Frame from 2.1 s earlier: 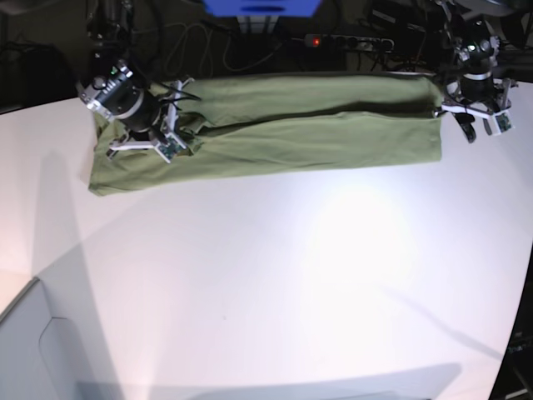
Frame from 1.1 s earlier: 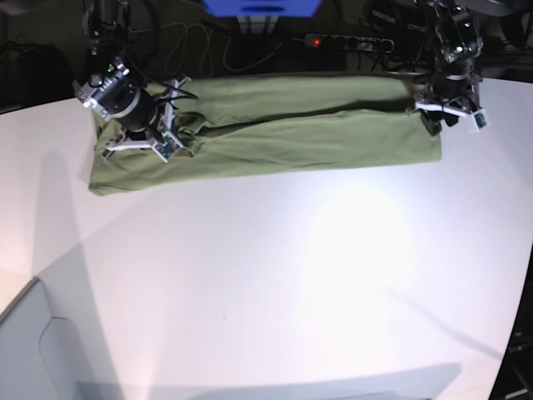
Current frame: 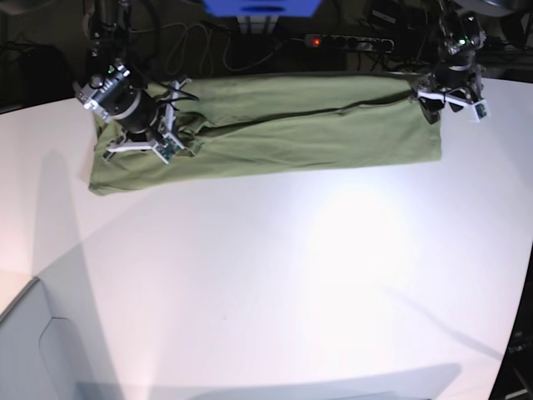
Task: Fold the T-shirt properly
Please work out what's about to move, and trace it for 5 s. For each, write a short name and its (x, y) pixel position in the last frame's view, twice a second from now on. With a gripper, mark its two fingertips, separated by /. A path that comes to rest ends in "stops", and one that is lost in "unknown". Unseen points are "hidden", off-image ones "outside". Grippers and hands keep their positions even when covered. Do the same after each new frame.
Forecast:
olive green T-shirt: (263, 129) (264, 130) (268, 134) (264, 136) (238, 134) (221, 133) (216, 133) stops
robot's left gripper: (466, 109)/(445, 119) (459, 111)/(438, 120) (449, 114)/(447, 115) (453, 148)/(451, 149) (359, 152)/(357, 152) (274, 148)/(272, 147) (250, 147)/(247, 146) (246, 154)/(226, 145) (314, 165)/(293, 160) (268, 191)/(247, 184) (241, 193)/(221, 186)
robot's right gripper: (170, 150)/(169, 151) (170, 152)/(169, 152) (169, 152)/(168, 152) (127, 162)/(126, 162) (127, 157)/(125, 158) (126, 157)/(125, 158) (126, 157)/(125, 158) (126, 157)/(125, 158) (122, 157)/(121, 158) (119, 143)/(93, 152) (127, 123)/(98, 131)

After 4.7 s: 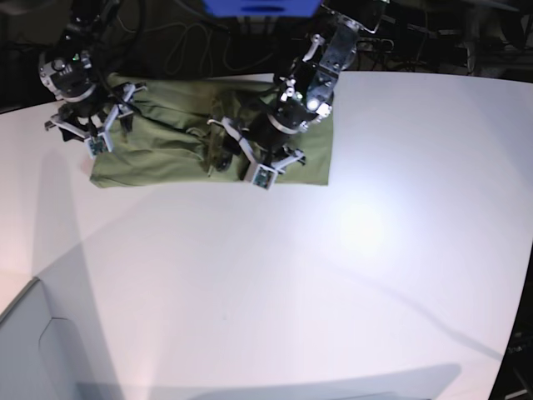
olive green T-shirt: (215, 133) (215, 133) (216, 138) (217, 143) (216, 149) (209, 143) (225, 144) (256, 142) (269, 141) stops
robot's left gripper: (256, 185)/(236, 177) (239, 196)/(219, 189) (342, 191)/(320, 188) (358, 162)/(337, 159) (390, 158)/(369, 158) (389, 145)/(369, 145) (366, 154)/(346, 153) (361, 155)/(341, 155) (363, 152)/(343, 151) (369, 144)/(349, 144) (431, 134)/(411, 137)
robot's right gripper: (120, 136)/(92, 144) (123, 125)/(91, 133) (132, 130)/(99, 137) (135, 148)/(104, 155) (134, 159)/(129, 160) (125, 155)/(122, 155) (157, 173)/(154, 175) (261, 156)/(258, 159) (299, 136)/(298, 139) (304, 128)/(291, 153) (267, 151)/(244, 177)

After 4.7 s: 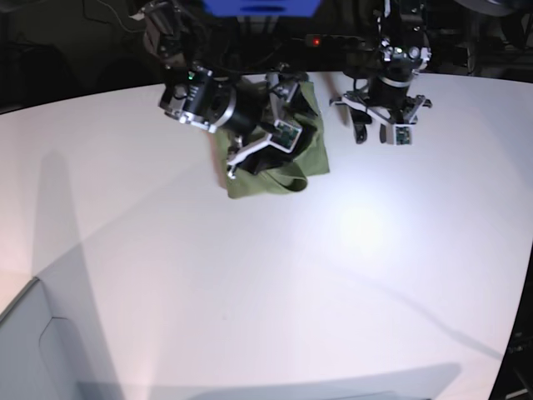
olive green T-shirt: (270, 139) (269, 138) (269, 138) (270, 137) (272, 136) (278, 136) (278, 136) (278, 136) (279, 138) (253, 148) (217, 167)
robot's left gripper: (394, 141)/(373, 142) (448, 132)/(428, 136) (460, 130)/(440, 135) (481, 125)/(461, 131) (498, 120)/(479, 126) (497, 111)/(478, 118) (435, 129)/(411, 139) (350, 132)/(325, 140) (333, 138)/(327, 140) (297, 177)/(294, 176) (230, 211)/(228, 207)
robot's right gripper: (307, 130)/(286, 165) (238, 160)/(237, 161) (245, 140)/(244, 141) (276, 127)/(275, 128) (257, 164)/(256, 165) (342, 160)/(341, 161) (231, 167)/(231, 168) (196, 159)/(195, 160) (172, 155)/(171, 156) (96, 160)/(95, 160) (82, 143)/(81, 143)

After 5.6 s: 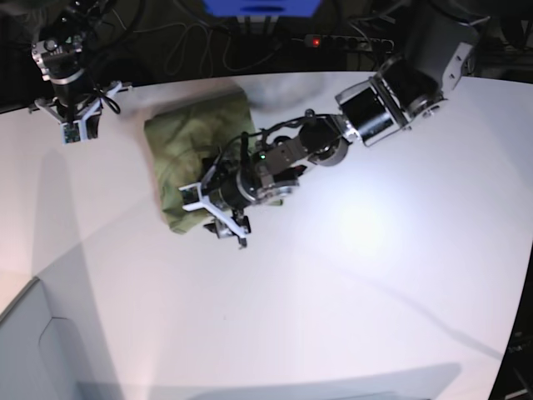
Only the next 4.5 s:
robot's left gripper: (214, 235)/(207, 206) (319, 285)/(291, 259) (441, 220)/(408, 210) (478, 181)/(446, 178) (496, 127)/(467, 131) (496, 70)/(472, 81) (480, 36)/(458, 48) (447, 19)/(426, 31) (410, 25)/(386, 30) (388, 11)/(364, 11)
robot's right gripper: (85, 138)/(84, 138) (126, 161)/(125, 161) (157, 134)/(156, 134) (193, 146)/(192, 146) (215, 118)/(214, 119) (152, 136)/(151, 136) (155, 111)/(154, 112) (128, 93)/(127, 93) (108, 31)/(107, 31) (138, 2)/(137, 2)

